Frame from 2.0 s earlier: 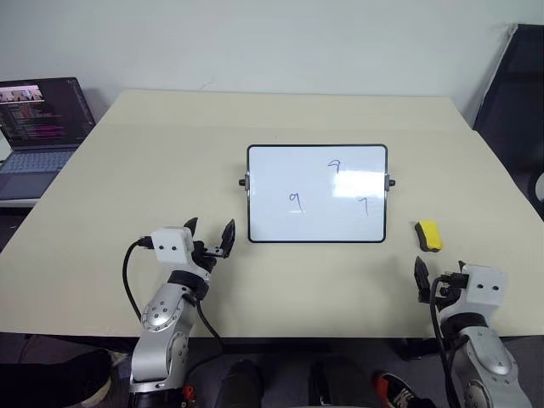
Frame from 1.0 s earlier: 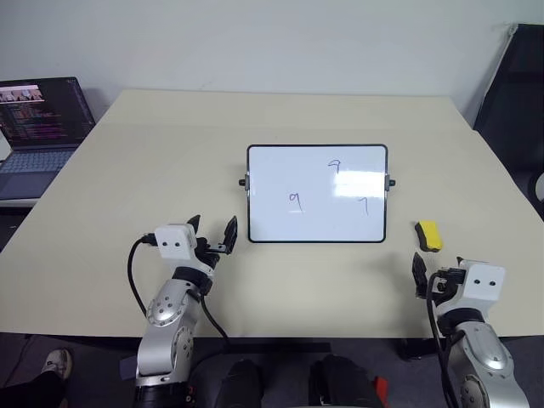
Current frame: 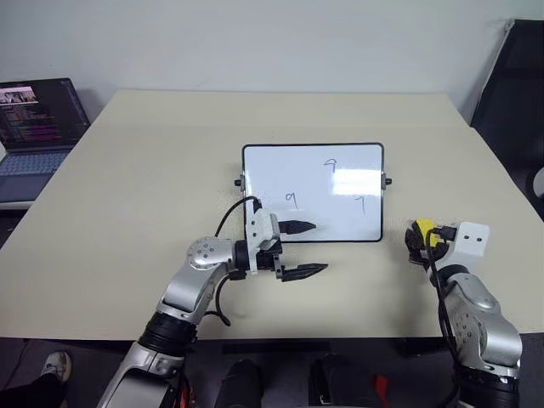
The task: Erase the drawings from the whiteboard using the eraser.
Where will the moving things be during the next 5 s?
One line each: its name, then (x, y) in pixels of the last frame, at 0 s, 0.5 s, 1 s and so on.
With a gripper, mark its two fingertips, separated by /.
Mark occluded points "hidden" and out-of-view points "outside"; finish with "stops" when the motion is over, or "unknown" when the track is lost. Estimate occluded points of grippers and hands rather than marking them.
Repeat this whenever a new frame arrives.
yellow and black eraser: (425, 233) (425, 233) (425, 233) (397, 200) (363, 189) (370, 211) (377, 227) (348, 174) (332, 170) (341, 181) (337, 179)
left gripper: (316, 226)/(328, 265) (314, 229)/(326, 269) (314, 229)/(326, 268) (301, 205)/(318, 239) (295, 198)/(314, 231) (294, 201)/(313, 232) (296, 199)/(314, 230) (279, 170)/(301, 201) (279, 170)/(300, 200) (283, 170)/(303, 200) (286, 173)/(306, 204)
right gripper: (407, 228)/(443, 229) (412, 228)/(439, 227) (414, 224)/(434, 225) (384, 193)/(406, 197) (350, 183)/(372, 186) (358, 207)/(377, 208) (365, 224)/(386, 224) (335, 172)/(357, 172) (320, 168)/(340, 166) (329, 179)/(350, 177) (324, 176)/(345, 174)

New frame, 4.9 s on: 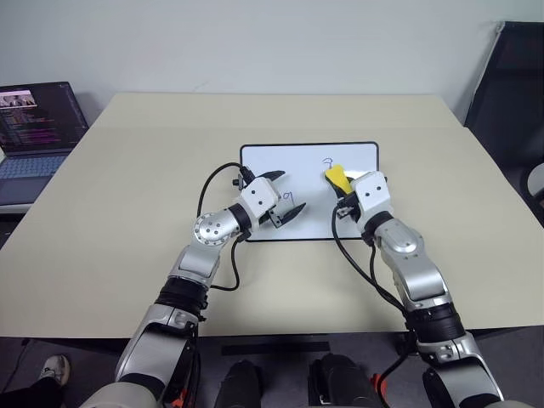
yellow and black eraser: (339, 180) (328, 172) (342, 185) (331, 157) (335, 168) (334, 162) (330, 155) (335, 176) (334, 167) (332, 158) (332, 181)
right gripper: (326, 178)/(348, 176) (316, 168)/(337, 167) (330, 183)/(350, 182) (319, 154)/(339, 153) (323, 166)/(344, 165) (322, 159)/(342, 159) (318, 153)/(338, 152) (323, 174)/(344, 173) (322, 165)/(342, 163) (320, 155)/(341, 154) (319, 179)/(340, 179)

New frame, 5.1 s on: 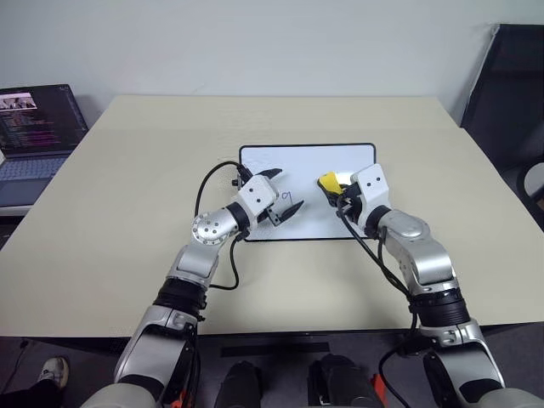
yellow and black eraser: (332, 185) (328, 190) (320, 199) (294, 187) (292, 193) (314, 172) (284, 225) (296, 173) (294, 182) (295, 177) (289, 214)
left gripper: (282, 170)/(304, 201) (273, 180)/(297, 209) (252, 207)/(280, 232) (249, 201)/(277, 226) (251, 194)/(280, 220) (251, 194)/(279, 219) (236, 195)/(265, 219) (239, 192)/(269, 216) (241, 192)/(271, 217) (243, 192)/(273, 217) (244, 189)/(274, 215)
right gripper: (319, 184)/(340, 184) (315, 188)/(337, 188) (307, 198)/(328, 196) (283, 189)/(302, 184) (281, 195)/(300, 189) (304, 175)/(322, 168) (275, 229)/(291, 219) (287, 177)/(303, 168) (286, 187)/(302, 177) (286, 181)/(303, 172) (279, 218)/(297, 208)

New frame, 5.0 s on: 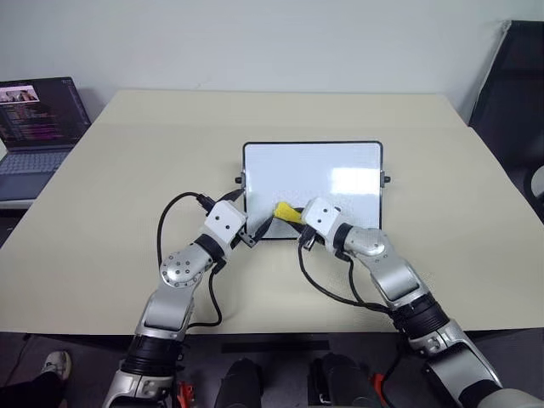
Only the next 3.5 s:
yellow and black eraser: (289, 214) (334, 192) (413, 210) (427, 233) (433, 240) stops
left gripper: (244, 189)/(274, 215) (264, 186)/(290, 214) (304, 210)/(318, 245) (311, 224)/(318, 261) (311, 224)/(318, 261) (292, 215)/(307, 246) (273, 205)/(296, 230) (228, 213)/(259, 226)
right gripper: (279, 218)/(297, 208) (320, 192)/(343, 188) (400, 206)/(422, 208) (413, 226)/(434, 229) (418, 231)/(441, 234) (416, 230)/(445, 233) (413, 230)/(449, 233) (406, 259)/(446, 261)

